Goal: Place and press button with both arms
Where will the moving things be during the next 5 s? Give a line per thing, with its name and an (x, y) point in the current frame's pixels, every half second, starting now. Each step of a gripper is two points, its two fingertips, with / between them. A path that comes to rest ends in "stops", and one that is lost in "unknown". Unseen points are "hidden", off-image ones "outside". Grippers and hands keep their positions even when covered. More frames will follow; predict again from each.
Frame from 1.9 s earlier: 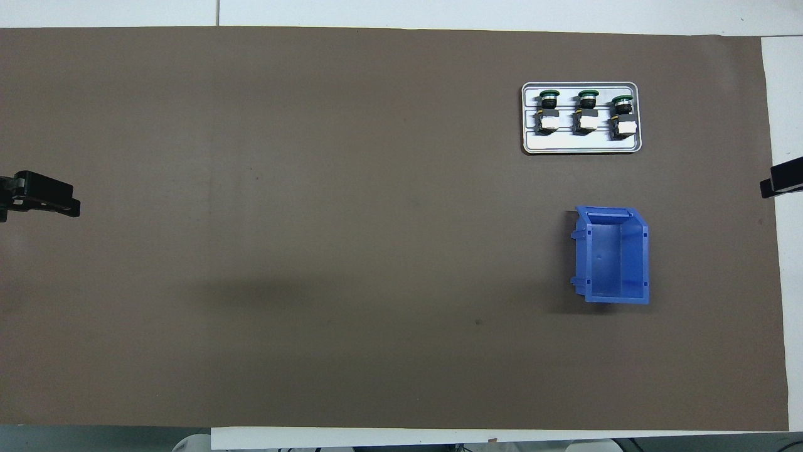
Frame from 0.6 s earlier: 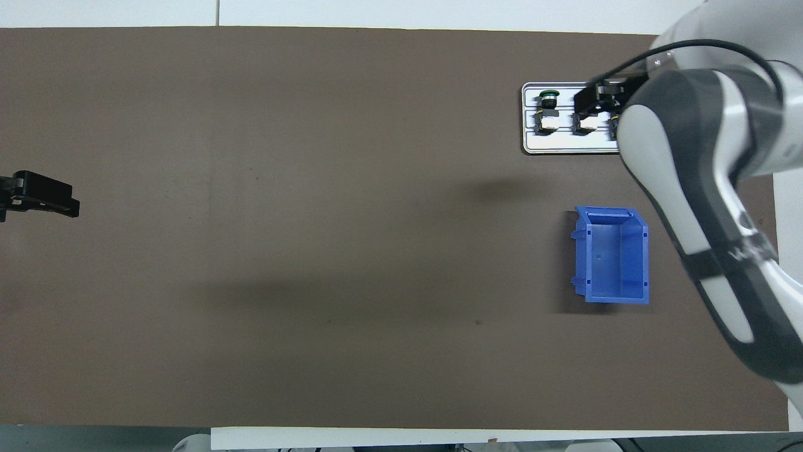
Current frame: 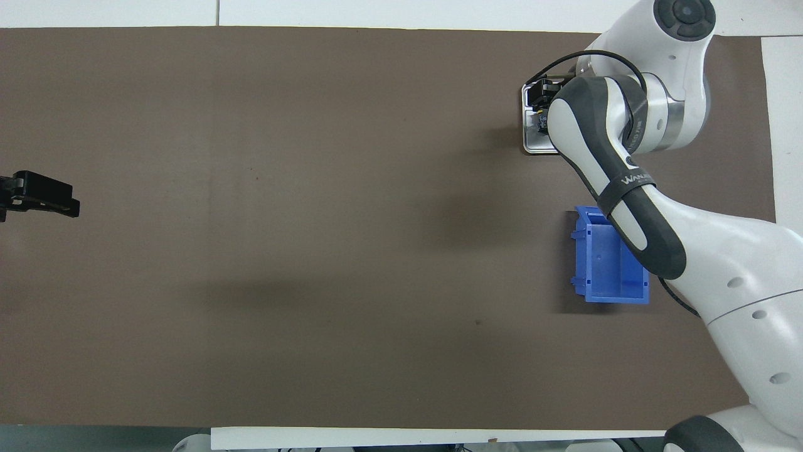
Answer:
green-capped push button: (548, 112) hidden hidden hidden hidden hidden hidden hidden hidden hidden (373, 236)
robot's right gripper: (580, 108)/(536, 108) (566, 115)/(529, 117) (557, 120)/(533, 122) (555, 127)/(536, 129) (474, 163)/(453, 158) (401, 209)/(385, 195) (388, 224)/(382, 205) (372, 236)/(369, 217) (369, 246)/(366, 227) (365, 248)/(359, 210) (454, 215)/(434, 172)

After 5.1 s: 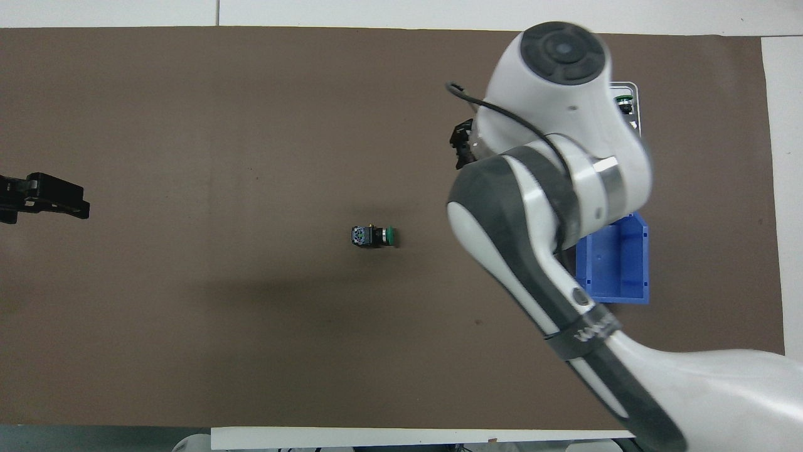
robot's left gripper: (80, 210)/(12, 215) (103, 202)/(36, 223) (178, 193)/(124, 233) (234, 181)/(197, 229) (313, 176)/(299, 227) (353, 196)/(347, 243) (369, 198)/(367, 244) (376, 203)/(375, 246) (378, 209)/(378, 251) (379, 221)/(379, 246) (379, 226)/(380, 240)
robot's right gripper: (481, 212)/(455, 170) (675, 188)/(623, 158) (795, 184)/(724, 177) outside/(736, 184) outside/(741, 184) outside/(747, 191) stops

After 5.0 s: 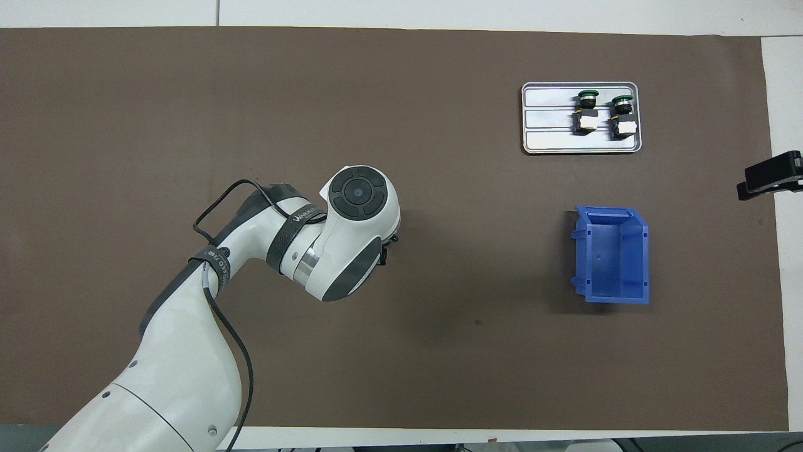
green-capped push button: hidden hidden (348, 217) (338, 210) (329, 202) (323, 200) (322, 203) (326, 216) (326, 214) (326, 218) (329, 223)
robot's left gripper: (379, 226)/(380, 240) (376, 220)/(376, 235) (350, 207)/(349, 223) (347, 201)/(345, 217) (331, 193)/(329, 210) (323, 191)/(320, 207) (323, 194)/(323, 211) (327, 205)/(327, 222) (329, 206)/(331, 221) (327, 208)/(330, 223) (331, 212)/(333, 228)

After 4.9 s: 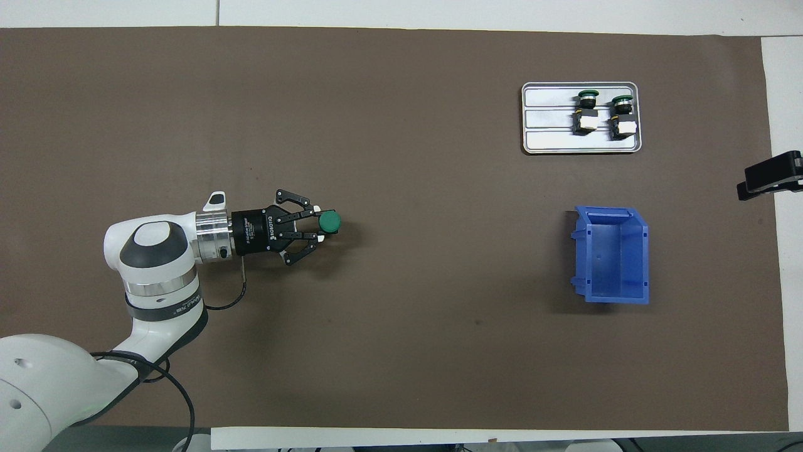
green-capped push button: (329, 222) (329, 224) (330, 227) (328, 226) (322, 223) (313, 215) (311, 208) stops
robot's left gripper: (330, 211)/(333, 227) (330, 213)/(333, 229) (331, 215)/(333, 231) (332, 217)/(334, 232) (327, 211)/(331, 242) (319, 202)/(325, 247) (310, 193)/(320, 237) (300, 177)/(314, 225) (274, 170)/(277, 223) (274, 181)/(248, 226) (292, 189)/(251, 218)

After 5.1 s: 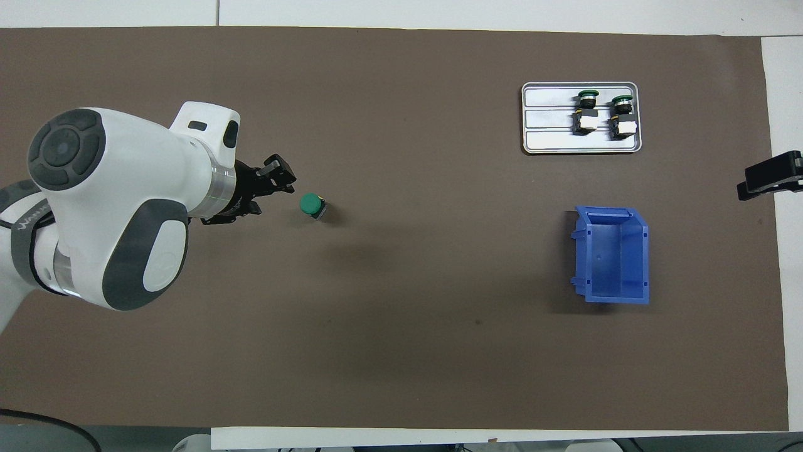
robot's left gripper: (289, 186)/(253, 210) (299, 196)/(298, 196) (306, 197)/(305, 197) (307, 205)/(306, 205) (308, 205)/(308, 205) (307, 204)/(307, 204) (271, 187)/(263, 190) (194, 166)/(144, 187) (95, 173)/(36, 193) (58, 184)/outside (51, 188)/outside
robot's right gripper: outside/(744, 192) outside/(744, 192) outside/(744, 192) outside/(744, 192) outside/(744, 192) outside/(744, 192) outside/(744, 192) outside/(745, 192) (710, 185)/(645, 188) (455, 194)/(393, 181) (334, 207)/(289, 185)

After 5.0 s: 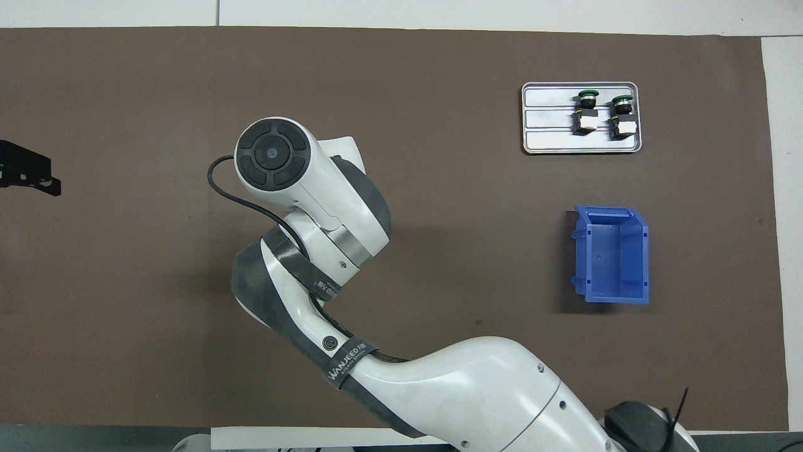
robot's left gripper: (51, 188)/outside (32, 190)/outside (26, 189)/outside (25, 190)/outside (25, 193)/outside (18, 194)/outside (20, 196)/outside (29, 202)/outside stops
robot's right gripper: (335, 207)/(289, 185) (338, 205)/(297, 183) (333, 201)/(293, 179) (333, 213)/(295, 191) (330, 219)/(302, 204) (338, 208)/(322, 201) (485, 179)/(465, 177) (640, 226)/(621, 227) (630, 236)/(613, 238) (622, 241)/(605, 243) (623, 240)/(604, 243)

